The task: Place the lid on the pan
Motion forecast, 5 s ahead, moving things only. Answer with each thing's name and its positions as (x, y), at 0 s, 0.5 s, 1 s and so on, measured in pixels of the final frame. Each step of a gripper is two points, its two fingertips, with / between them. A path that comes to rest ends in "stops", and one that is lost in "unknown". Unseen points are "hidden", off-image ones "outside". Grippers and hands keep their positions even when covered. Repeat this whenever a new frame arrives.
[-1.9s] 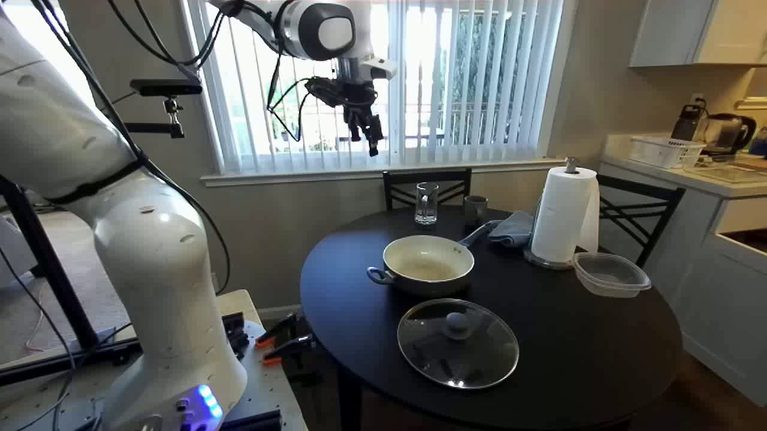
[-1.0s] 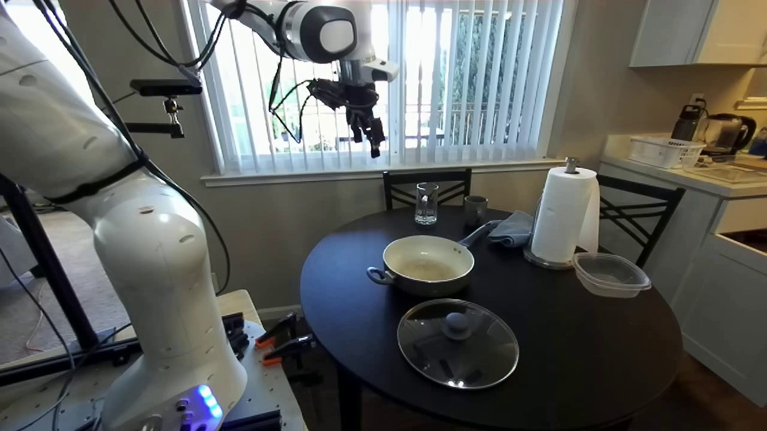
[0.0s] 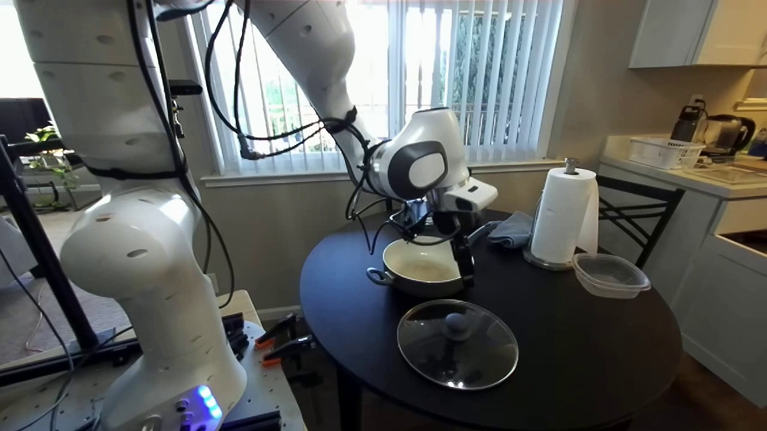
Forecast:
gripper: (469, 285)/(463, 262) (464, 304)/(462, 279) (464, 304)/(462, 280) (466, 319)/(466, 298) (469, 347)/(475, 323) (463, 330)/(470, 304) (455, 337)/(460, 311) (467, 339)/(468, 312) (465, 339)/(465, 312) (457, 338)/(457, 313) (456, 335)/(456, 319)

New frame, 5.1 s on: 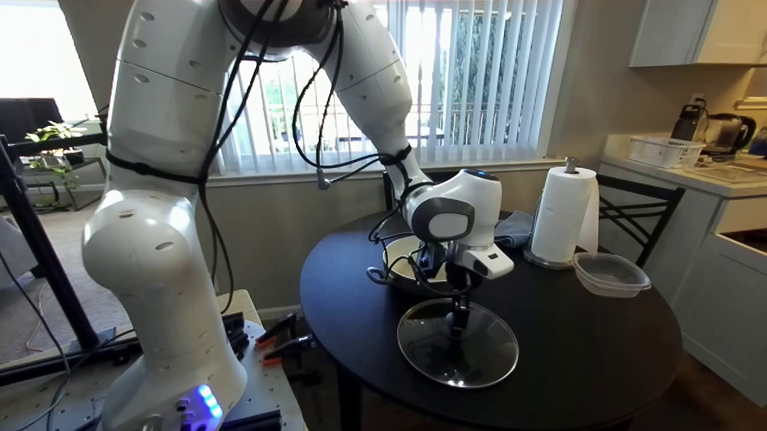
glass lid with grey knob: (458, 342) (470, 347) (484, 314) (497, 279) (479, 267) (452, 260) (425, 253) (421, 251) (428, 253) (436, 256) (438, 256)
gripper: (456, 335)/(456, 319) (466, 338)/(465, 323) (503, 320)/(499, 305) (503, 276)/(493, 265) (467, 241)/(454, 235) (443, 239)/(430, 235) (430, 243)/(417, 239) (425, 243)/(412, 237) (432, 247)/(419, 241) (443, 249)/(430, 243) (444, 250)/(431, 243)

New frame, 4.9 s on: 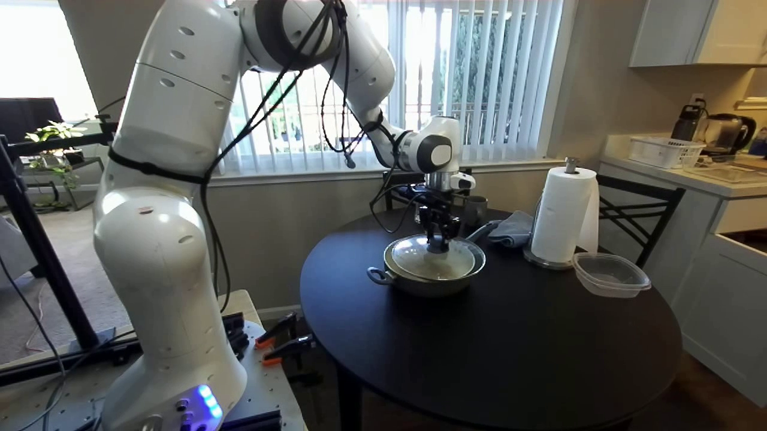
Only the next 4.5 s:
gripper: (445, 250)/(431, 243) (442, 250)/(429, 244) (438, 251)/(425, 245) (434, 249)/(421, 243) (430, 249)/(418, 242) (431, 248)/(420, 240) (438, 246)/(427, 239) (444, 247)/(432, 241) (452, 247)/(433, 239) (457, 240)/(438, 232)

